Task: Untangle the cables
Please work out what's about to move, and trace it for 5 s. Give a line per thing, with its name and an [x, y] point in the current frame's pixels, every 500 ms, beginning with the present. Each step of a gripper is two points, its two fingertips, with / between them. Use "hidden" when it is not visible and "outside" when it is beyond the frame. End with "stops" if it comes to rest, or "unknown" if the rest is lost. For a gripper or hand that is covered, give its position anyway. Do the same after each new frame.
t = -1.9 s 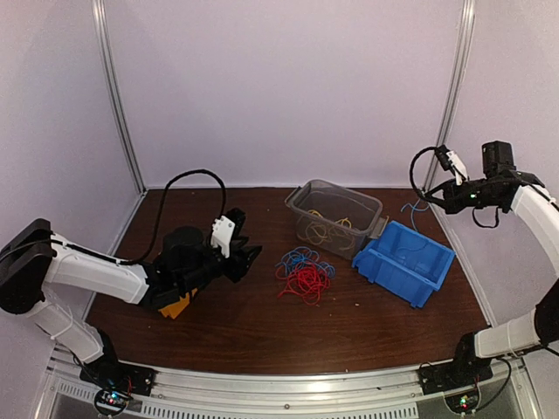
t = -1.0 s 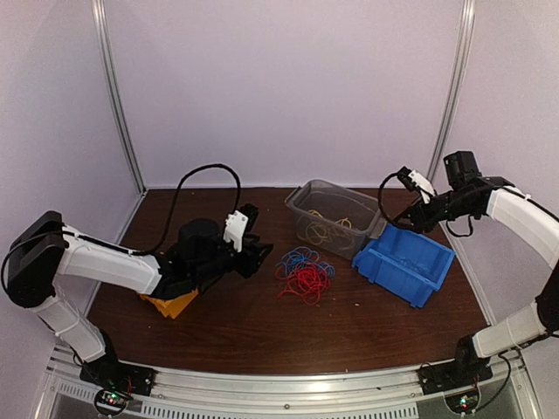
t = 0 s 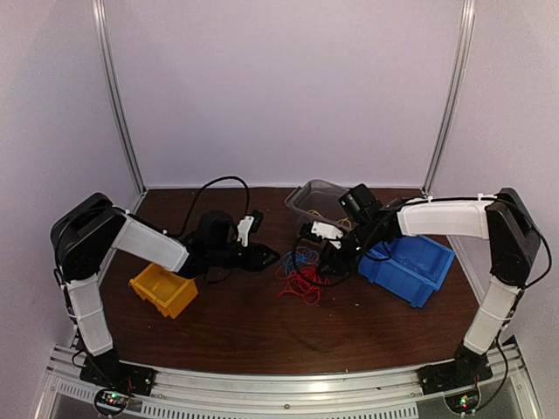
blue cable: [297, 260] [297, 260] [297, 260] [292, 259] [274, 237] [264, 244] [256, 240] [246, 228] [234, 204] [210, 167] [135, 73]
blue cable: [311, 264] [311, 264] [311, 264] [309, 264] [283, 249] [271, 255] [268, 257] [267, 255] stops
red cable: [303, 279] [303, 279] [303, 279] [303, 279] [280, 276] [273, 280] [272, 281] [271, 280] stops
red cable bundle: [306, 283] [306, 283] [306, 283] [306, 283] [281, 281] [274, 284] [274, 285] [273, 285] [272, 284] stops
left gripper: [280, 257]/[276, 253] [287, 259]/[283, 255] [291, 255]/[287, 251] [286, 245]/[284, 243] [276, 214]/[275, 212] [267, 223]/[266, 221] [255, 217]/[254, 214] [242, 202]/[242, 199] [223, 164]/[222, 161] [193, 105]/[193, 101] [109, 39]/[107, 36]
right gripper: [318, 264]/[319, 275] [312, 267]/[310, 278] [310, 273]/[309, 278] [306, 242]/[307, 245] [301, 264]/[304, 268] [303, 254]/[302, 267] [293, 256]/[293, 268] [279, 266]/[281, 274] [268, 273]/[271, 278] stops

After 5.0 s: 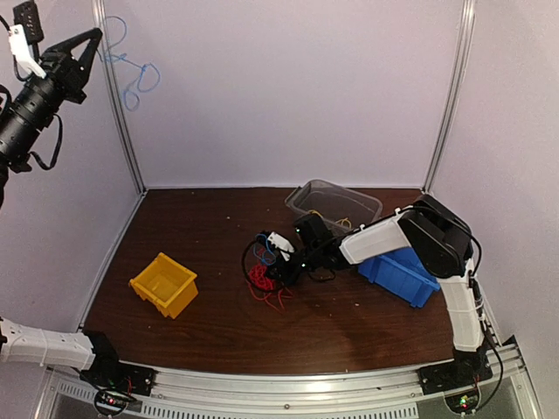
blue cable: [128, 65] [188, 168] [230, 226] [235, 227] [234, 230] [250, 268] [234, 287] stops
blue cable: [266, 251] [279, 245] [292, 219] [300, 214] [304, 242] [308, 232] [310, 235] [311, 230] [309, 235] [236, 147] [248, 164]
left gripper: [102, 34]/[100, 31] [172, 124]/[170, 121] [219, 180]/[217, 176] [223, 181]/[222, 178] [223, 186]/[222, 182] [254, 233]/[251, 229] [273, 231]/[264, 223] [300, 228]/[293, 219] [304, 222]/[302, 219] [241, 130]/[239, 128] [246, 139]/[245, 136]
right gripper: [266, 273]/[268, 278] [275, 249]/[275, 263] [279, 212]/[277, 232] [288, 211]/[288, 230] [303, 239]/[302, 256] [308, 228]/[305, 247] [309, 228]/[307, 247] [309, 228]/[307, 247] [309, 228]/[307, 247] [318, 259]/[315, 276] [331, 228]/[328, 250]

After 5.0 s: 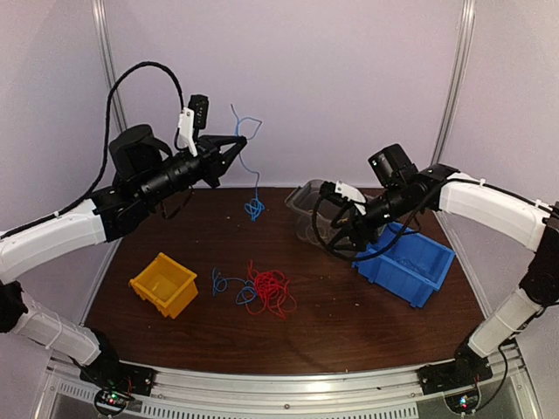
blue cable: [250, 166] [263, 173] [270, 176] [277, 179] [288, 190] [327, 212] [384, 237] [409, 252] [409, 257] stops
left gripper: [247, 141]/[245, 138] [258, 148]/[257, 146] [265, 150]/[263, 147] [271, 151]/[269, 149] [273, 158]/[268, 154] [271, 179]/[264, 174] [267, 207]/[264, 203] [258, 227]/[255, 223] [245, 243]/[240, 238] [230, 262]/[225, 259] [220, 276]/[217, 274]
right gripper: [332, 225]/[329, 247] [310, 190]/[307, 208] [296, 186]/[293, 203] [281, 183]/[280, 198] [289, 185]/[289, 193] [329, 200]/[331, 205] [382, 225]/[386, 230] [393, 233]/[395, 243] [369, 229]/[367, 244] [347, 228]/[343, 246] [341, 230]/[337, 249]

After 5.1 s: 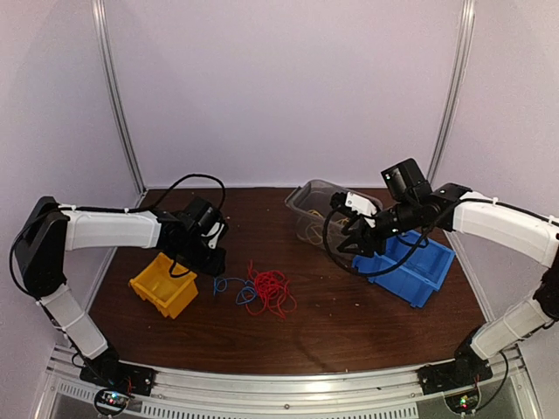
blue cable: [233, 287] [229, 261] [232, 223] [254, 198] [256, 186] [257, 184] [273, 189] [306, 200] [339, 211] [388, 216] [400, 239]
left gripper: [218, 278]/[216, 276] [222, 232]/[220, 230] [231, 173]/[229, 170] [245, 140]/[243, 136] [249, 122]/[247, 119] [249, 122]/[248, 119] [251, 130]/[248, 126] [256, 148]/[249, 142] [260, 166]/[251, 159] [263, 186]/[253, 178] [263, 203]/[255, 197]
right gripper: [342, 231]/[338, 250] [338, 221]/[334, 239] [323, 203]/[319, 222] [286, 188]/[283, 209] [265, 192]/[264, 208] [265, 197]/[265, 206] [282, 196]/[283, 203] [309, 190]/[310, 195] [336, 184]/[337, 187] [391, 196]/[391, 199] [405, 221]/[407, 225]

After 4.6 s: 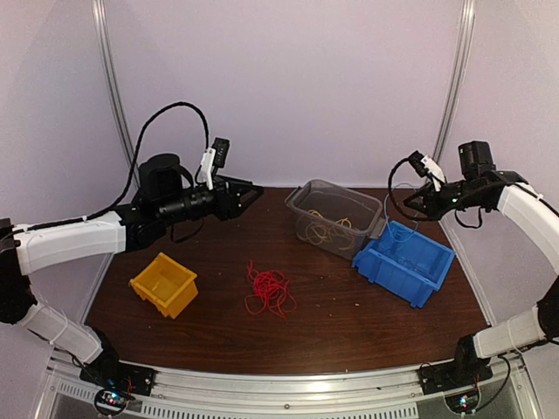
blue cable: [401, 220] [400, 247] [399, 258] stops
red cable: [269, 285] [269, 285] [269, 285] [269, 285] [269, 285] [269, 285] [257, 264] [243, 237] [228, 211] [220, 207] [218, 209]
left gripper: [264, 190]/[253, 182] [263, 208]/[256, 202] [261, 231]/[256, 226] [252, 262]/[247, 258] [251, 275]/[246, 272] [255, 274]/[252, 271] [235, 229]/[234, 226] [211, 174]/[210, 171] [181, 122]/[179, 118] [171, 110]/[169, 107] [181, 112]/[179, 108]
right gripper: [404, 202]/[404, 204] [405, 228]/[408, 233] [390, 226]/[389, 238] [333, 238]/[329, 256] [287, 261]/[284, 278] [272, 275]/[271, 287] [279, 279]/[279, 287] [288, 280]/[290, 286] [295, 282]/[298, 286] [288, 261]/[288, 272] [268, 238]/[265, 259]

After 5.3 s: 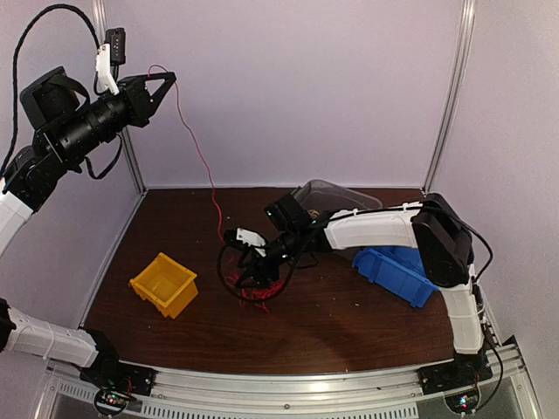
red cable: [208, 187] [195, 161] [154, 137] [97, 129] [96, 158] [162, 206] [134, 195] [127, 163] [120, 194] [146, 247] [159, 275]
red cable bundle: [258, 287] [257, 290] [276, 284] [289, 278] stops
left gripper: [176, 77]/[174, 73] [145, 28]/[142, 26] [115, 0]/[112, 0] outside [61, 22]/[58, 21] [96, 80]/[93, 76] [97, 63]/[95, 59] [75, 37]/[72, 34] [91, 79]/[88, 76] [133, 166]/[130, 163] [158, 227]/[155, 223]
right gripper: [238, 265]/[236, 285] [241, 286]/[244, 290] [261, 286]/[263, 289] [270, 281]/[273, 285] [276, 269]/[277, 278] [289, 235]/[285, 257] [297, 247]/[293, 268] [298, 251]/[293, 272] [298, 254]/[293, 275] stops

